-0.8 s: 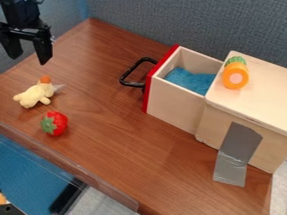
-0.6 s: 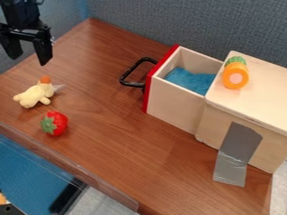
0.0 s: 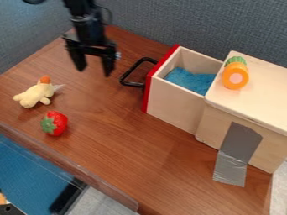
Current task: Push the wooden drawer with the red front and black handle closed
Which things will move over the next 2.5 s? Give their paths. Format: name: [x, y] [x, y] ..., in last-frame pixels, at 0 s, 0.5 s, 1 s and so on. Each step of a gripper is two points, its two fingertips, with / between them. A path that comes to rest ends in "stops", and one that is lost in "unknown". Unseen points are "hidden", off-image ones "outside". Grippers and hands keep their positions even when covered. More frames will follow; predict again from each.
wooden drawer with red front and black handle: [178, 89] [181, 90] [191, 94] [201, 98] [214, 103] [226, 108]
black robot gripper: [81, 70]/[108, 76] [113, 72]/[137, 77] [128, 81]/[144, 84] [144, 90]/[151, 91] [157, 92]/[163, 94] [167, 93]/[173, 94]

